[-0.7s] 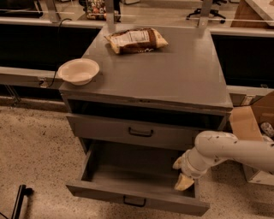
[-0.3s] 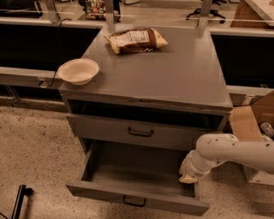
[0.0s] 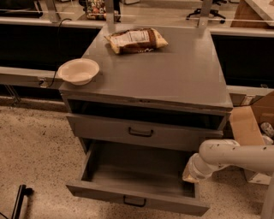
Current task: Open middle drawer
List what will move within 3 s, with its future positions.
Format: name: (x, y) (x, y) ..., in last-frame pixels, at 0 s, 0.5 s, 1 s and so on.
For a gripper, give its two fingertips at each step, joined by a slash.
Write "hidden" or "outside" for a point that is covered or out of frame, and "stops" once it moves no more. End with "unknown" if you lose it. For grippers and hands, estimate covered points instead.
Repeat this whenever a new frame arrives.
grey drawer with black handle: (138, 176) (138, 176) (137, 178) (137, 182) (136, 186) stops
robot gripper: (183, 176)/(183, 179) (181, 181)/(181, 183) (176, 190)/(177, 193) (172, 199)/(173, 202) (171, 205)/(173, 208) (174, 200)/(175, 203) (181, 185)/(182, 189)

